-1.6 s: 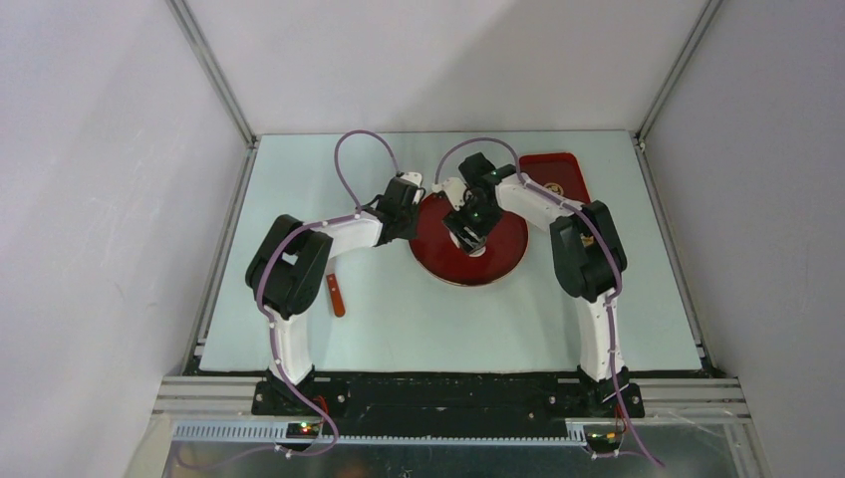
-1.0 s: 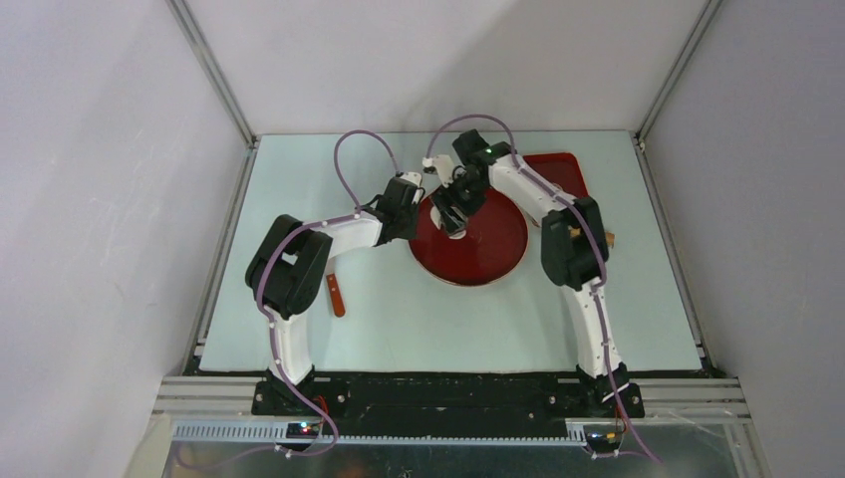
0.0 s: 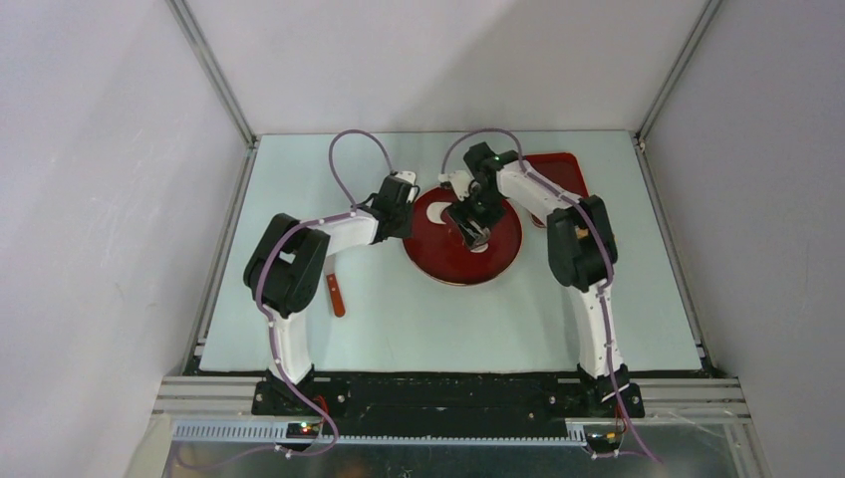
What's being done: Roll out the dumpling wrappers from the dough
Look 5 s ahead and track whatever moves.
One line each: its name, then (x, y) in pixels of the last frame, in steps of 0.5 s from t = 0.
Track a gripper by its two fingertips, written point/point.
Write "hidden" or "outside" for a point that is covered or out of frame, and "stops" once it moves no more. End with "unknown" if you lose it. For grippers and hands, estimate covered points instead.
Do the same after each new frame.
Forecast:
metal ring cutter: (478, 240) (479, 220) (473, 214) (476, 213) (479, 213) (473, 213) (462, 217) (464, 211) (476, 223) (482, 246) (482, 246)
round white dough wrapper: (478, 243) (479, 222) (474, 215) (477, 215) (479, 215) (473, 217) (463, 221) (466, 215) (476, 227) (482, 250) (481, 251)
robot's right gripper: (471, 245)/(486, 230) (471, 221)/(491, 208) (465, 215)/(487, 204) (469, 210)/(494, 207) (471, 209)/(495, 210) (463, 209)/(487, 211) (459, 214)/(483, 213) (455, 204)/(479, 203) (465, 215)/(488, 212) (470, 242)/(493, 236) (472, 234)/(494, 230)

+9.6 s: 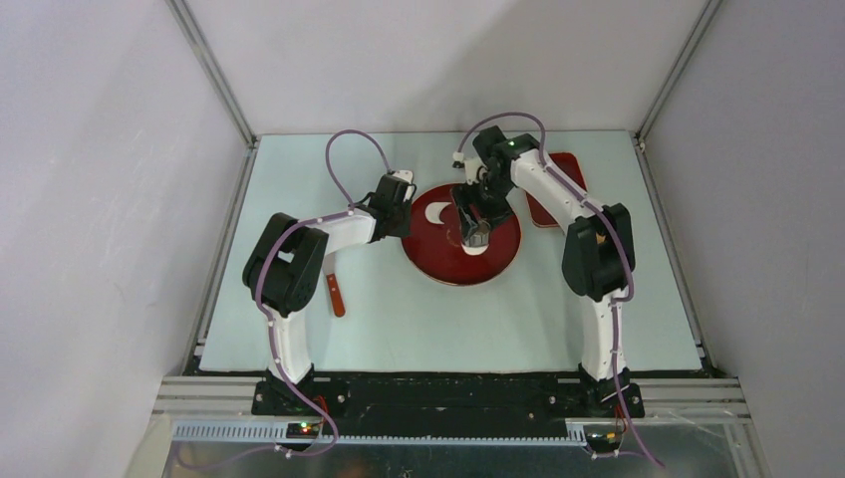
metal ring cutter: (477, 238) (479, 237) (479, 226) (479, 231) (479, 238) (484, 254) (475, 234) (469, 234) (479, 239) (479, 240) (480, 231)
round white dough wrapper: (475, 244) (479, 242) (478, 231) (477, 237) (477, 244) (482, 261) (474, 240) (465, 242) (475, 247) (477, 246) (477, 235)
robot's right gripper: (467, 238)/(488, 231) (468, 239)/(488, 229) (471, 226)/(492, 218) (467, 236)/(487, 226) (469, 238)/(488, 229) (471, 260)/(490, 248) (467, 234)/(487, 227) (464, 231)/(481, 229) (470, 238)/(489, 235) (470, 241)/(490, 235) (471, 234)/(491, 227)

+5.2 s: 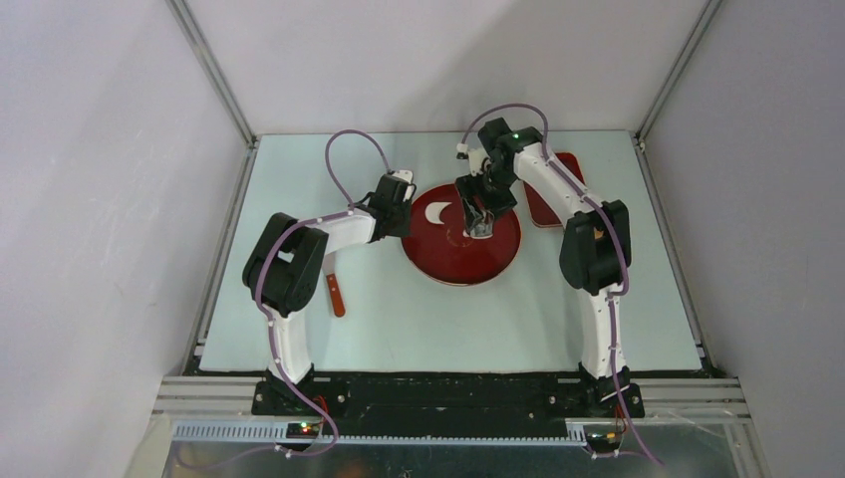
metal ring cutter: (481, 228) (479, 235) (479, 249) (479, 234) (485, 240) (487, 264) (474, 207) (444, 211) (433, 205) stops
round white dough wrapper: (477, 231) (478, 236) (478, 251) (473, 237) stops
robot's left gripper: (402, 228)/(405, 228) (402, 228)/(405, 228) (402, 228)/(405, 228) (402, 228)/(405, 228) (402, 228)/(405, 228) (402, 228)/(405, 228) (401, 228)/(407, 229) (380, 206)/(410, 208) (343, 202)/(375, 202) (331, 215)/(364, 214) (300, 209)/(332, 203)
robot's right gripper: (470, 229)/(490, 221) (469, 235)/(488, 226) (470, 251)/(487, 241) (470, 236)/(487, 226) (477, 221)/(497, 209) (477, 267)/(493, 254) (464, 209)/(483, 198) (439, 213)/(459, 202) (425, 207)/(446, 198) (424, 213)/(452, 198) (378, 203)/(407, 184)

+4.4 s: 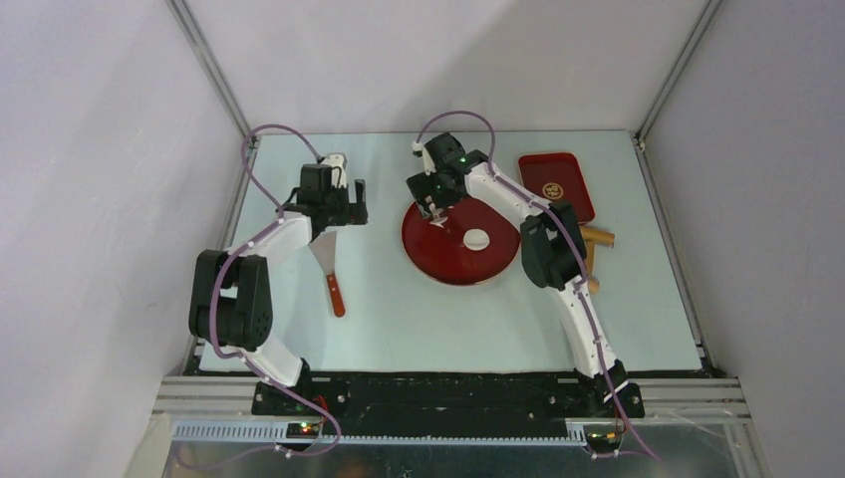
metal scraper with orange handle: (330, 273) (330, 273) (330, 273) (330, 273) (321, 280) (370, 253) (375, 250) (373, 249) (373, 246) (376, 246) (380, 247)
robot's left gripper: (332, 214)/(365, 214) (313, 213)/(345, 209) (252, 213)/(282, 201) (240, 218)/(269, 204) (240, 215)/(270, 202) (301, 225)/(328, 217) (332, 236)/(355, 223) (336, 236)/(357, 222) (341, 240)/(361, 225) (350, 242)/(365, 228) (353, 233)/(360, 225)
robot's right gripper: (424, 215)/(451, 202) (399, 192)/(429, 174) (335, 268)/(361, 249) (332, 304)/(354, 284) (344, 299)/(345, 298) (400, 267)/(402, 264) (397, 268)/(400, 264) (397, 258)/(400, 254) (398, 257)/(401, 253) (399, 255)/(402, 251) (406, 254)/(409, 250)

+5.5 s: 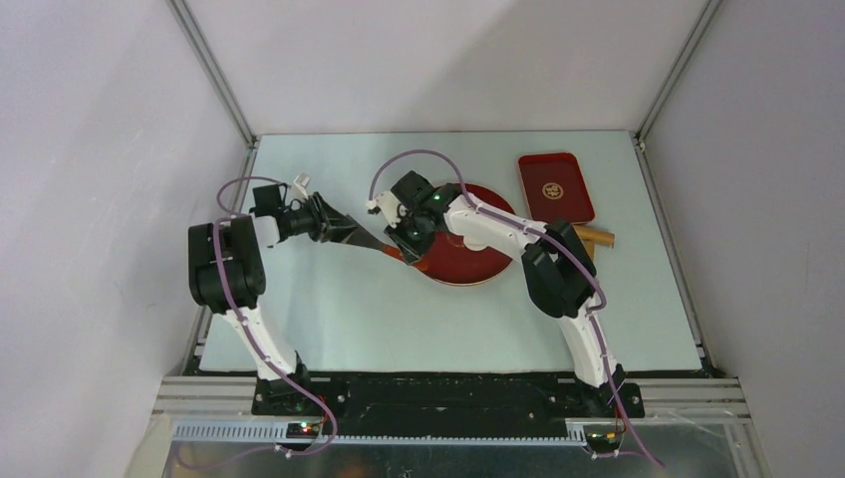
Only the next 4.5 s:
metal scraper with orange handle: (383, 247) (385, 244) (392, 209) (400, 165) (406, 159) (417, 162) (427, 165) (438, 168) (433, 169) (427, 167)
robot's left gripper: (353, 229)/(357, 223) (359, 226)/(359, 226) (366, 186)/(366, 186) (367, 143)/(367, 143) (370, 142)/(370, 142) (382, 153)/(382, 153) (397, 161)/(397, 161) (408, 169)/(408, 169) (405, 171)/(405, 171) (387, 163)/(387, 163)
robot's right gripper: (409, 258)/(412, 254) (410, 245)/(410, 244) (413, 218)/(428, 206) (447, 170)/(450, 178) (442, 166)/(434, 177) (446, 160)/(439, 169) (453, 157)/(448, 165) (464, 153)/(459, 160) (465, 153)/(459, 163) (456, 155)/(448, 168)

